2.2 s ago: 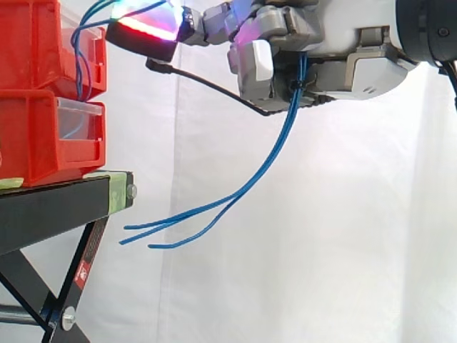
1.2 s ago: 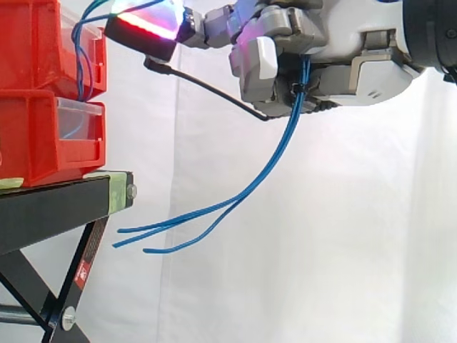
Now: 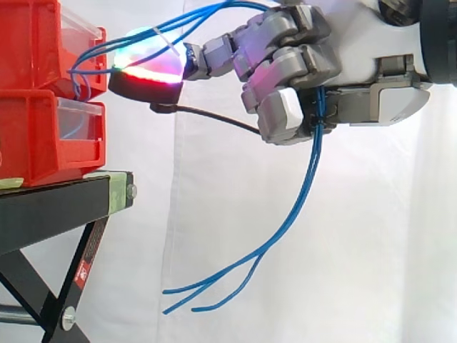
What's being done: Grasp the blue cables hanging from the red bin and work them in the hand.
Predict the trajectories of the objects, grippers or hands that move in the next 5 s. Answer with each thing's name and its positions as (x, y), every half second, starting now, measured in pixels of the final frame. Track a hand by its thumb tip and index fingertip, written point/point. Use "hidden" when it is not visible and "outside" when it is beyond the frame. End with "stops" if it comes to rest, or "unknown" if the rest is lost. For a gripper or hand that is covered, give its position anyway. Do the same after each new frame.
robot hand with glowing fingertips: (143, 0)/(121, 49) (143, 1)/(126, 41) (139, 10)/(126, 39) (136, 20)/(126, 41) (138, 13)/(125, 40) (142, 37)/(125, 53) (149, 46)/(126, 57) (155, 58)/(124, 59) (155, 56)/(120, 50) (149, 48)/(118, 44) (143, 39)/(116, 39)

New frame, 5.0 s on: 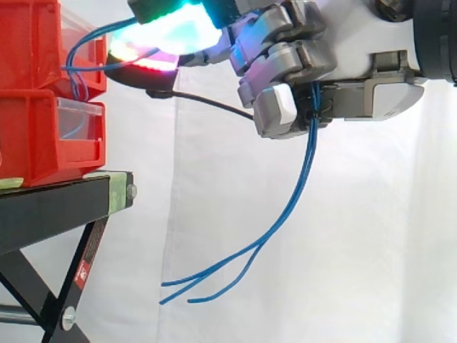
robot hand with glowing fingertips: (143, 39)/(116, 39) (144, 0)/(120, 34) (144, 0)/(119, 29) (142, 7)/(117, 35) (140, 14)/(115, 40) (141, 22)/(115, 42) (142, 30)/(114, 44) (142, 13)/(116, 39) (141, 1)/(117, 35) (140, 8)/(115, 38) (138, 15)/(113, 40)

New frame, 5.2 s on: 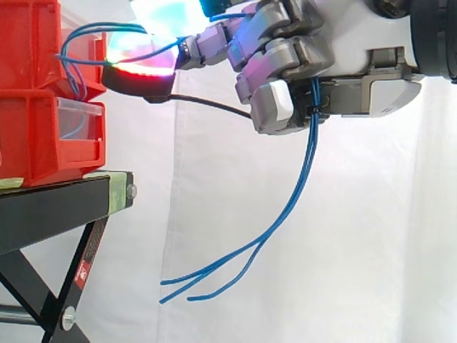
blue cable bundle: (316, 104) (315, 103) (315, 102) (313, 100) (312, 99) stops
robot hand with glowing fingertips: (138, 17)/(113, 41) (136, 16)/(111, 39) (135, 14)/(109, 37) (135, 11)/(108, 36) (134, 8)/(107, 35) (134, 5)/(106, 35) (133, 11)/(104, 37) (132, 16)/(102, 38) (132, 13)/(99, 38) (131, 1)/(96, 36) (131, 0)/(95, 35)

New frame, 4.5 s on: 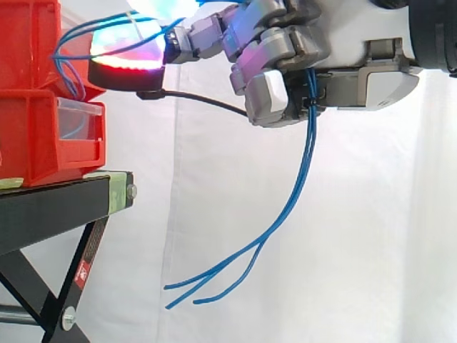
robot hand with glowing fingertips: (131, 1)/(96, 36) (131, 0)/(95, 35) (131, 0)/(94, 33) (131, 7)/(94, 33) (132, 17)/(94, 35) (132, 20)/(93, 31) (131, 15)/(92, 23) (130, 6)/(92, 13) (130, 0)/(93, 6) (133, 0)/(99, 2) (137, 0)/(117, 0)

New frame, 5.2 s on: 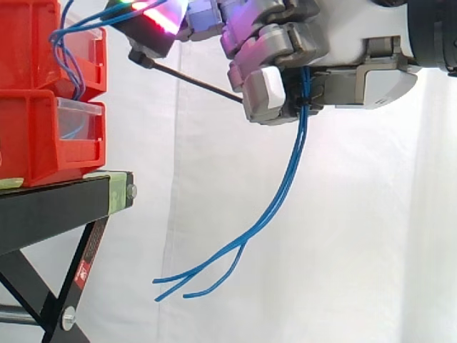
blue cable bundle: (306, 95) (307, 95) (307, 95) (311, 99) (320, 110) (329, 121) (332, 125) stops
robot hand with glowing fingertips: (139, 0)/(126, 0) (141, 0)/(131, 0) (140, 0)/(130, 0) (139, 1)/(132, 6) (140, 4)/(138, 22) (139, 16)/(146, 41) (139, 22)/(149, 48) (139, 24)/(149, 49) stops

